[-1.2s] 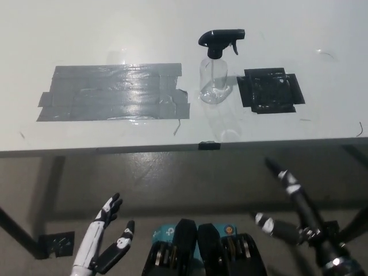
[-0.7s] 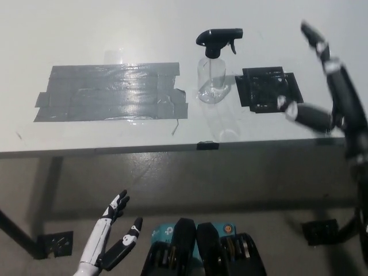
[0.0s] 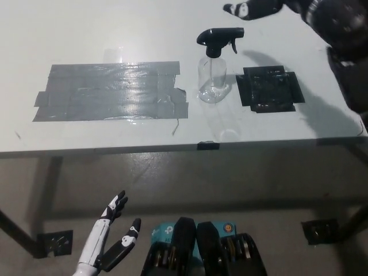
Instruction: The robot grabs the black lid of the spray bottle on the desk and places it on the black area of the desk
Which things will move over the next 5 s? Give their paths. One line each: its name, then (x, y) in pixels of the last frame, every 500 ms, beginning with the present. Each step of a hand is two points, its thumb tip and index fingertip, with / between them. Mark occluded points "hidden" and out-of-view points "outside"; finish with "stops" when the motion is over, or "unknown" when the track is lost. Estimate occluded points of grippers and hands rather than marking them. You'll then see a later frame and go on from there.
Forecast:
black spray bottle lid with tube: (219, 43) (219, 43) (219, 43) (219, 43) (219, 43) (219, 41) (220, 39) (229, 34) (236, 12) hidden hidden
left robot hand: (138, 219)/(123, 191) (131, 225)/(121, 196) (126, 225)/(121, 195) (126, 219)/(122, 189) (127, 214)/(123, 183) (125, 212)/(122, 181) (122, 210)/(121, 180) (122, 203)/(121, 172) stops
right robot hand: (224, 7)/(250, 0) (195, 53)/(185, 6) (192, 65)/(178, 23) (199, 66)/(185, 24) (217, 58)/(204, 15) (220, 53)/(207, 14) (219, 49)/(208, 16) (217, 43)/(222, 23) (228, 17)/(226, 3) outside (308, 0)/(313, 0)

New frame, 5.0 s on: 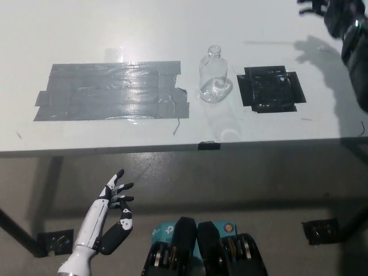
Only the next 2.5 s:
black spray bottle lid with tube: hidden (290, 85) (282, 86) stops
left robot hand: (122, 201)/(122, 170) (122, 201)/(122, 170) (122, 198)/(122, 167) (126, 185)/(124, 154) (143, 175)/(127, 146) (139, 166)/(128, 141)
right robot hand: (308, 0)/(313, 0) (285, 75)/(298, 67) (281, 41)/(296, 25) outside (285, 55)/(313, 12) (273, 140)/(299, 86)

